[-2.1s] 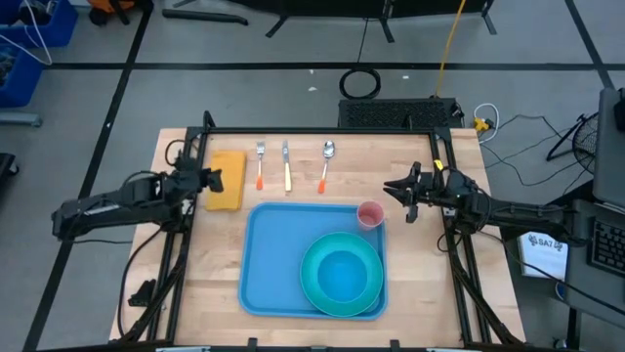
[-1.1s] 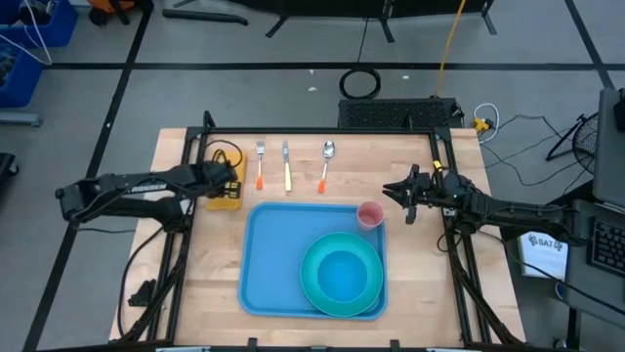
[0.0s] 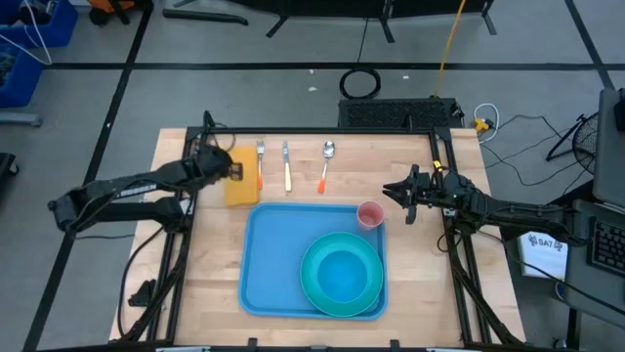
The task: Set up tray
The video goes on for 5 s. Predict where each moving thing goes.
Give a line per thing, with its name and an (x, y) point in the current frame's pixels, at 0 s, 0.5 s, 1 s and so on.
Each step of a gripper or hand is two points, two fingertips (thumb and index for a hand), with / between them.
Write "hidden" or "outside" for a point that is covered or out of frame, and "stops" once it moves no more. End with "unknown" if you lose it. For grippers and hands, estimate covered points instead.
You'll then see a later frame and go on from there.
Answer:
yellow folded napkin: (241, 176) (241, 176) (241, 176) (241, 176) (243, 176) (245, 178) (246, 179) (246, 179) (245, 179) (247, 175) (254, 177)
hand in blue glove: outside outside outside outside outside outside (46, 266)/(41, 273) (102, 172)/(98, 178) (159, 78)/(155, 84) (230, 40)/(224, 44) (301, 39)/(294, 39)
robot's left gripper: (226, 163)/(227, 163) (220, 152)/(228, 152) (217, 156)/(229, 155) (222, 156)/(233, 155) (231, 159)/(241, 158) (237, 163)/(247, 163) (236, 163)/(246, 163) (234, 167)/(244, 167) (241, 168)/(246, 168) (244, 160)/(244, 160) (252, 158)/(252, 158)

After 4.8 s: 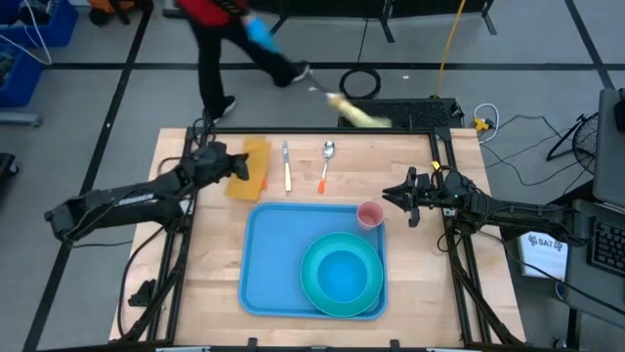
yellow folded napkin: (249, 169) (263, 189) (271, 228) (281, 265) (285, 280) (284, 279) (273, 275) (266, 268) stops
blue tray: (313, 260) (313, 260) (313, 260) (313, 260) (313, 260) (313, 260) (304, 260) (298, 259) stops
green plate: (342, 275) (342, 275) (342, 275) (342, 275) (342, 275) (342, 275) (332, 276) (325, 277) stops
blue bowl: (343, 276) (343, 276) (343, 276) (343, 276) (343, 276) (343, 276) (330, 277) (322, 279) stops
hand in blue glove: (277, 50)/(270, 52) (336, 22)/(330, 21) outside outside outside outside outside outside outside outside outside
robot's left gripper: (249, 153)/(249, 153) (256, 178)/(256, 178) (263, 222)/(263, 223) (285, 259)/(285, 259) (272, 271)/(272, 271) (281, 270)/(281, 270) (274, 263)/(274, 263) (270, 252)/(270, 252) (267, 248)/(267, 248) (258, 245)/(258, 245) (253, 249)/(256, 250)

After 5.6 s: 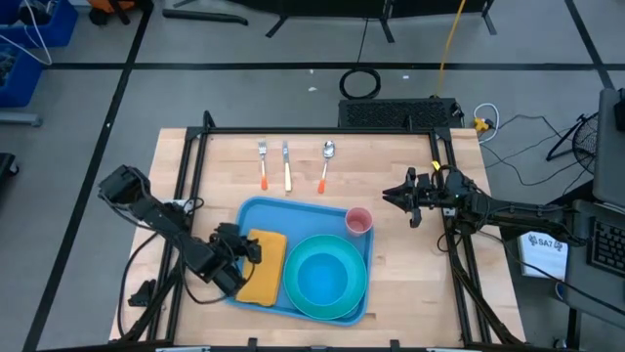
robot's left gripper: (248, 236)/(259, 239) (257, 253)/(268, 260) (257, 252)/(257, 252) (246, 225)/(246, 225) (260, 210)/(260, 210) (256, 214)/(256, 214) (244, 216)/(244, 216) (247, 226)/(247, 226) (250, 188)/(250, 188) (264, 154)/(271, 154) (268, 163)/(274, 163)

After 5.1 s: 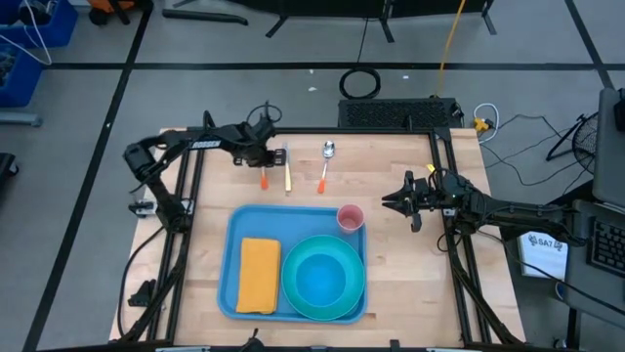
fork with orange handle: (263, 165) (263, 165) (263, 165) (263, 165) (264, 169) (269, 194) (264, 251) (253, 272) (250, 275) stops
robot's left gripper: (268, 163)/(273, 163) (260, 158)/(266, 159) (260, 164)/(265, 164) (261, 169)/(266, 169) (263, 167)/(264, 167) (272, 189)/(272, 189) (266, 264)/(266, 264) (254, 281)/(254, 281) (248, 275)/(249, 275) (249, 277)/(250, 277) (247, 275)/(255, 276)

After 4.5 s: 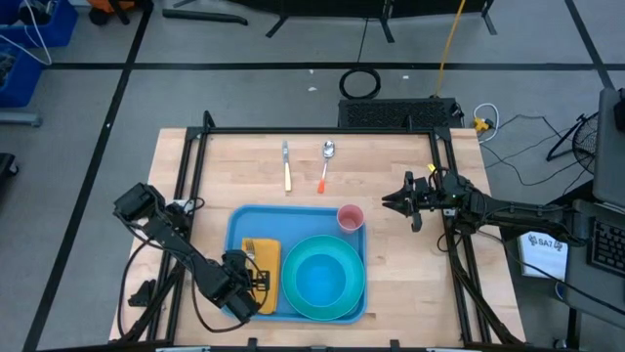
robot's left gripper: (249, 277)/(250, 277) (247, 275)/(255, 276) (264, 214)/(271, 215) (275, 167)/(282, 168) (282, 175)/(288, 176) (286, 169)/(293, 171) (284, 170)/(291, 171) (284, 172)/(291, 173) (285, 179)/(292, 180) stops

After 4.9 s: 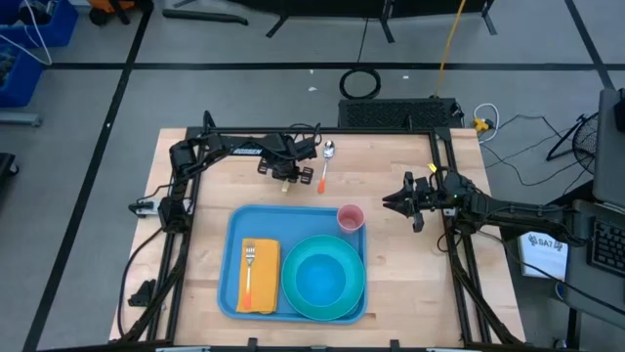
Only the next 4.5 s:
robot's left gripper: (286, 180)/(290, 181) (285, 180)/(302, 186) (322, 159)/(337, 161) (321, 166)/(334, 169) (326, 169)/(334, 171) (327, 174)/(328, 174) (326, 175)/(327, 175) (327, 178)/(327, 178) (325, 195)/(325, 195) (333, 188)/(333, 188)

